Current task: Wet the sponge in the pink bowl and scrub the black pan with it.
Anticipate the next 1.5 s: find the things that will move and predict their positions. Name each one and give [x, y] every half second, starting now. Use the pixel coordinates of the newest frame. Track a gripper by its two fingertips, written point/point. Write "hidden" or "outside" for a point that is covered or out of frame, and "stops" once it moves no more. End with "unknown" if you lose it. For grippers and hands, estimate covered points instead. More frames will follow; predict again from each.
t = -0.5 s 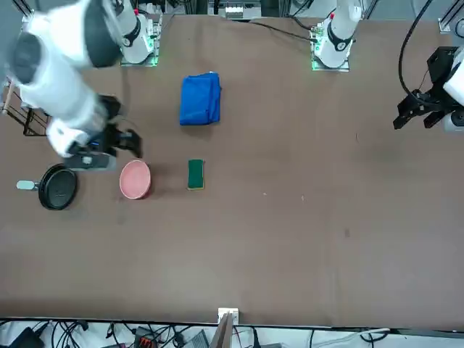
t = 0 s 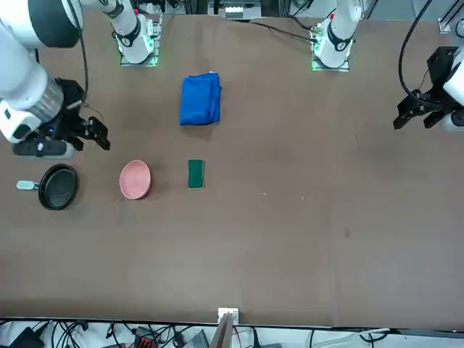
left gripper: [108, 149]/[80, 149] [90, 136]/[61, 137] [76, 123]/[48, 124] [75, 110]/[49, 114]

